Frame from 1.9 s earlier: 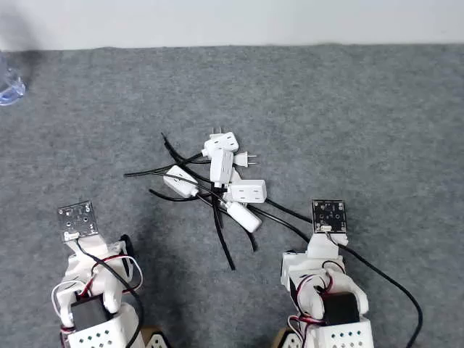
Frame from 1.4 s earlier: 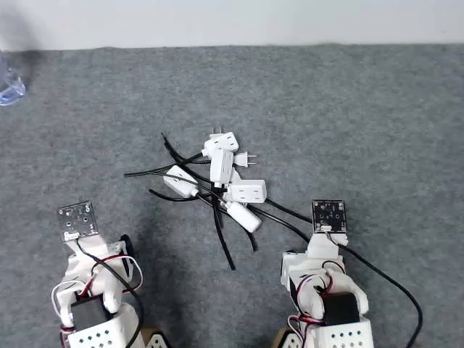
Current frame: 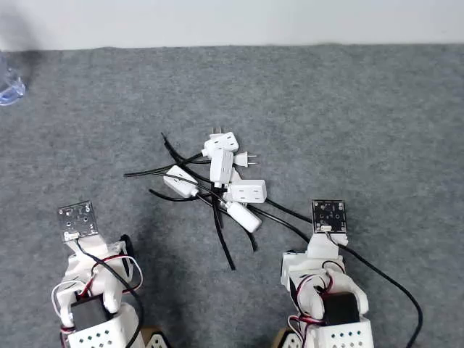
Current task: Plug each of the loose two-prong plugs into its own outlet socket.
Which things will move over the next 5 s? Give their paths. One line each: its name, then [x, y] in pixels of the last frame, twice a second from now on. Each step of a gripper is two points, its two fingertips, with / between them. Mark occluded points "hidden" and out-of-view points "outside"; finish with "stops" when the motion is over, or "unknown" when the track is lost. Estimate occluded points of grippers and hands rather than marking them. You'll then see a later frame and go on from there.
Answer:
left gripper: [98, 242]/[125, 236] [98, 242]/[125, 236] [98, 242]/[125, 236] [98, 242]/[125, 236] [98, 242]/[125, 236] [98, 242]/[125, 236] [98, 242]/[125, 236] [98, 242]/[125, 236] [100, 240]/[128, 234] [110, 229]/[139, 225] [121, 219]/[151, 216]
right gripper: [301, 251]/[330, 251] [301, 251]/[330, 251] [301, 251]/[330, 251] [301, 251]/[330, 251] [301, 251]/[330, 251] [301, 251]/[330, 251] [301, 251]/[330, 251] [301, 251]/[330, 251] [300, 251]/[329, 251] [295, 253]/[326, 251] [291, 254]/[322, 250]

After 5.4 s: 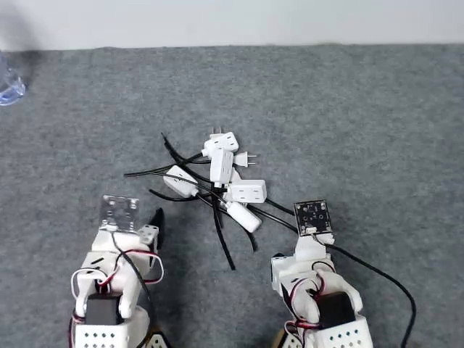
white outlet socket with black cord: [243, 216] [243, 216] [243, 216] [243, 216] [243, 216] [243, 216] [243, 216] [243, 216] [243, 218] [241, 218] [238, 227]
left gripper: [129, 210]/[160, 209] [122, 196]/[154, 196] [115, 181]/[147, 184] [110, 175]/[144, 175] [126, 164]/[161, 165] [172, 157]/[201, 168] [209, 171]/[228, 193] [229, 181]/[240, 207] [238, 181]/[245, 206] [239, 183]/[245, 204] [231, 164]/[236, 184]
right gripper: [287, 255]/[319, 250] [295, 239]/[336, 230] [303, 222]/[353, 211] [307, 207]/[359, 197] [311, 194]/[365, 186] [326, 192]/[380, 187] [350, 202]/[399, 204] [363, 212]/[405, 219] [361, 215]/[403, 220] [360, 216]/[402, 222] [358, 219]/[400, 224]

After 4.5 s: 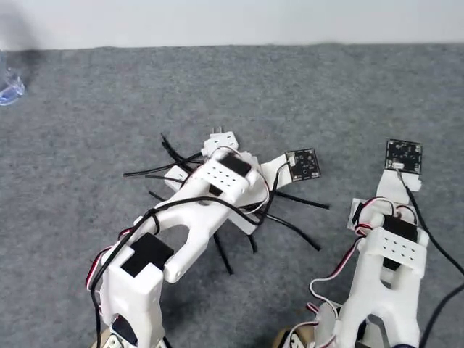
white outlet socket with black cord: [241, 218] [238, 227] [233, 230] stops
white outlet socket with black cord: [181, 182] hidden hidden [179, 192] [179, 192] [179, 192] [179, 192] [179, 192] [179, 192] hidden hidden
left gripper: [239, 183]/[245, 204] [231, 164]/[236, 184] [122, 148]/[134, 164] [26, 157]/[43, 169] [22, 190]/[44, 201] [25, 203]/[49, 216] [9, 191]/[30, 207] [84, 177]/[107, 198] [164, 169]/[184, 196] [199, 190]/[214, 221] [218, 214]/[228, 248]
right gripper: [360, 216]/[402, 222] [358, 219]/[400, 224] [350, 220]/[394, 224] [345, 220]/[390, 223] [341, 220]/[388, 219] [338, 220]/[386, 216] stops

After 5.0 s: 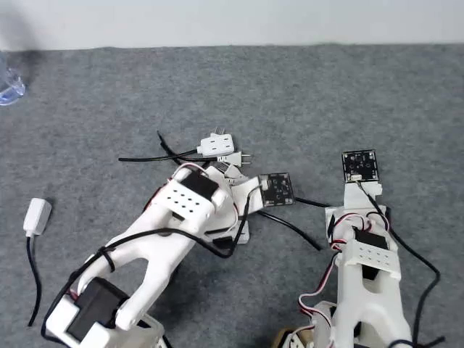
white outlet socket with black cord: [230, 232] [230, 232] [230, 232] hidden hidden hidden [16, 207] hidden hidden [14, 209] [14, 209]
left gripper: [218, 214]/[228, 248] [222, 220]/[230, 253] [228, 221]/[232, 247] [218, 209]/[224, 231] [136, 199]/[145, 218] [34, 201]/[46, 215] [8, 200]/[22, 218] [7, 200]/[35, 229] [32, 176]/[70, 201] [119, 159]/[160, 177] [135, 167]/[177, 176]
right gripper: [336, 222]/[386, 216] [336, 222]/[386, 216] [336, 222]/[386, 216] [336, 222]/[386, 216] [336, 223]/[385, 217] [336, 223]/[385, 217] [334, 223]/[383, 215] [334, 223]/[383, 215] [331, 223]/[380, 213] [328, 226]/[377, 213] [327, 225]/[376, 211]

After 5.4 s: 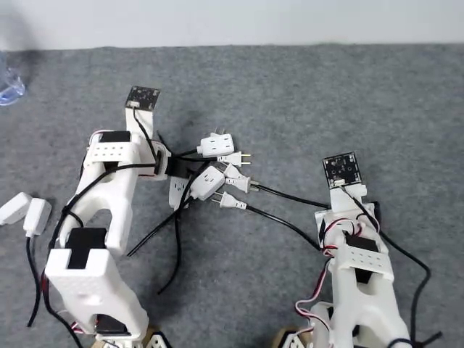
white outlet socket with black cord: [179, 192] [179, 194] [165, 194] [142, 173] hidden hidden hidden [14, 231] stops
white outlet socket with black cord: [207, 183] [217, 189] [214, 191] [215, 190] [212, 191] [210, 192] stops
white two-prong plug with black cord: [231, 202] [239, 207] stops
left gripper: [149, 173]/[191, 176] [164, 184]/[198, 191] [156, 186]/[179, 191] [136, 167]/[160, 173] [79, 182]/[99, 192] [23, 198]/[39, 210] [0, 204]/[16, 217] [5, 178]/[35, 196] [71, 161]/[106, 183] [174, 162]/[204, 186] [192, 176]/[215, 200]

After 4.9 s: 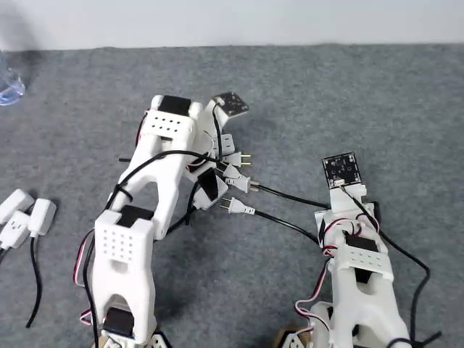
white outlet socket with black cord: [210, 193] [204, 192] [201, 186] [154, 166] [113, 178] [141, 208] [170, 229] [178, 243] stops
left gripper: [191, 174]/[215, 199] [196, 182]/[216, 204] [195, 179]/[210, 197] [150, 158]/[167, 174] [111, 170]/[130, 185] [138, 201]/[150, 221] [145, 220]/[154, 248] [117, 228]/[130, 265] [156, 238]/[162, 279] [181, 230]/[195, 267] [182, 229]/[196, 265]

